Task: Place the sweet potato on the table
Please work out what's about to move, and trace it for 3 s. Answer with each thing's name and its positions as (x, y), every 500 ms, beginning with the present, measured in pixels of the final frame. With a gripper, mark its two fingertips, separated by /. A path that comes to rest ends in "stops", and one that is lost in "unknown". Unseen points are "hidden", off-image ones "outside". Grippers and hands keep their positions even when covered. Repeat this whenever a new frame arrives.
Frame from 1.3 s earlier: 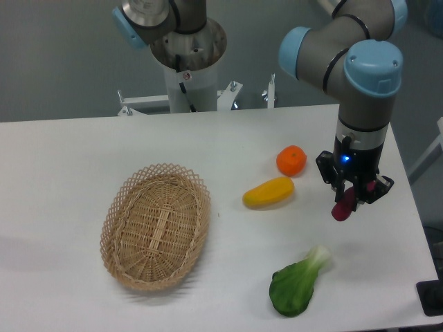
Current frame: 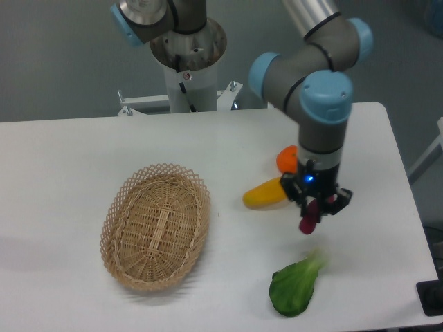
purple sweet potato: (314, 214) (268, 233) (236, 246) (237, 249) stops
gripper: (319, 217)/(312, 215) (266, 236)/(259, 234) (240, 245)/(233, 243) (250, 251)/(221, 240) (280, 265)/(241, 253) (339, 253)/(295, 242) (366, 226)/(322, 210)

